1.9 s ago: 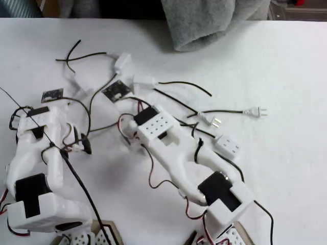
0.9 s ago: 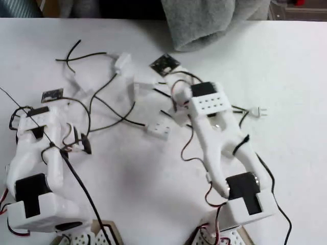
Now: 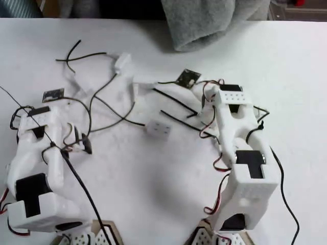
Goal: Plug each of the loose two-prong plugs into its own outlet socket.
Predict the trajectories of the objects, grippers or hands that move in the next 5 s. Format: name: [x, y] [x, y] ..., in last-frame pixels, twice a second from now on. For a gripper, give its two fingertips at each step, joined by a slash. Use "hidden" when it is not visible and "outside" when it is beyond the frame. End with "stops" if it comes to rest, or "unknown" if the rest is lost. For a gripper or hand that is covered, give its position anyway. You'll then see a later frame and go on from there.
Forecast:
white two-prong plug with black cord: [192, 109] [193, 109] [193, 104] [191, 84] hidden hidden [190, 64] [169, 77] [145, 84] [156, 104] [160, 111]
left gripper: [67, 157]/[91, 154] [67, 157]/[91, 153] [67, 157]/[91, 153] [68, 157]/[92, 153] [72, 154]/[96, 151] [94, 138]/[119, 141] [115, 121]/[142, 130] [146, 126]/[169, 139] [136, 120]/[159, 136] [135, 118]/[158, 134] [132, 117]/[155, 132]
right gripper: [202, 120]/[217, 117] [203, 121]/[215, 116] [204, 117]/[213, 111] [203, 97]/[212, 92] [193, 88]/[204, 84] [188, 91]/[200, 88] [183, 94]/[196, 92] [165, 101]/[177, 98] [147, 116]/[158, 112] [147, 123]/[158, 120] [147, 126]/[158, 122]

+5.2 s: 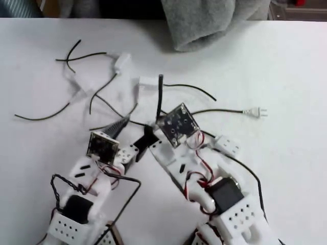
white two-prong plug with black cord: [159, 111] [157, 102] [141, 107] [138, 109] [138, 114] [137, 122] [141, 130] [153, 138] [155, 142] hidden [166, 147]
left gripper: [130, 116]/[154, 131] [87, 116]/[113, 117] [85, 116]/[112, 117] [87, 116]/[113, 117] [93, 117]/[119, 120] [101, 119]/[126, 125] [104, 120]/[129, 127] [100, 120]/[125, 125] stops
right gripper: [146, 126]/[158, 122] [155, 124]/[165, 119] [150, 130]/[159, 123] [150, 131]/[158, 125] [142, 132]/[151, 124] [129, 132]/[140, 122] [121, 133]/[132, 124] [122, 138]/[129, 131] [122, 139]/[128, 133] [152, 140]/[159, 135] [165, 158]/[173, 150]

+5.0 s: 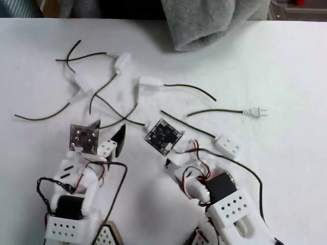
white two-prong plug with black cord: [166, 147] [159, 136] [158, 137] [157, 137] [151, 137] [143, 138] [141, 138] [141, 137] [140, 137] [139, 133] [135, 125]
right gripper: [165, 158]/[173, 150] [161, 161]/[171, 154] [152, 162]/[168, 151] [150, 164]/[165, 154] [144, 164]/[160, 153] [140, 165]/[156, 154] [139, 165]/[154, 153] [139, 164]/[154, 152] [141, 163]/[155, 152] [141, 160]/[154, 150] [140, 152]/[151, 143]

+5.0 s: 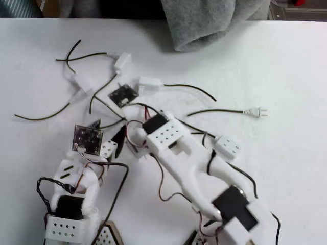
white two-prong plug with black cord: [135, 125] [125, 140] [125, 140] [125, 140] [125, 140] [128, 117] [132, 88] [133, 68] [123, 82] [119, 95] [132, 106]
left gripper: [101, 119]/[126, 125] [102, 119]/[125, 127] [101, 119]/[125, 127] [101, 119]/[126, 126] [101, 119]/[126, 126] [111, 120]/[135, 128] [123, 121]/[148, 131] [133, 122]/[157, 134] [131, 119]/[154, 133] [130, 116]/[152, 133] [130, 116]/[152, 134]
right gripper: [140, 152]/[151, 143] [143, 162]/[156, 151] [143, 163]/[156, 152] [147, 166]/[158, 155] [147, 166]/[156, 157] [146, 144]/[154, 137] [144, 117]/[153, 110] [142, 98]/[151, 92] [134, 112]/[144, 107] [130, 125]/[140, 119] [134, 130]/[144, 124]

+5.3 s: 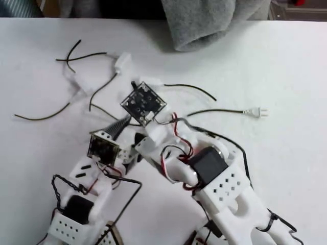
left gripper: [131, 115]/[152, 134] [123, 113]/[145, 130] [117, 111]/[140, 126] [113, 110]/[136, 124] [113, 110]/[136, 124] [111, 110]/[134, 124] [112, 110]/[135, 125] stops
right gripper: [137, 134]/[147, 127] [140, 136]/[149, 129] [139, 139]/[148, 131] [133, 142]/[142, 134] [130, 144]/[138, 136] [127, 144]/[136, 136] [127, 144]/[136, 135] [127, 142]/[136, 133] [125, 140]/[134, 131] [121, 133]/[147, 112] [120, 131]/[149, 108]

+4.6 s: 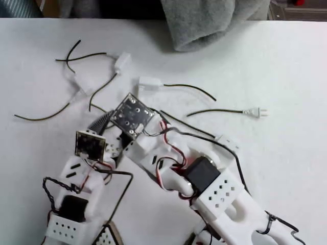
white two-prong plug with black cord: hidden hidden hidden [122, 124] [121, 106] [126, 109] stops
left gripper: [114, 110]/[136, 125] [114, 109]/[136, 125] [115, 109]/[137, 125] [115, 109]/[137, 125] [101, 107]/[121, 111] [62, 106]/[83, 102] [82, 101]/[106, 100] [112, 105]/[134, 106] [116, 115]/[136, 114] [119, 122]/[137, 119] [120, 124]/[137, 120]
right gripper: [121, 133]/[150, 108] [120, 131]/[148, 108] [122, 133]/[143, 111] [124, 134]/[137, 115] [138, 126]/[166, 105] [152, 122]/[177, 107] [171, 132]/[192, 122] [176, 130]/[198, 121] [173, 132]/[195, 122] [171, 134]/[192, 123] [171, 134]/[192, 124]

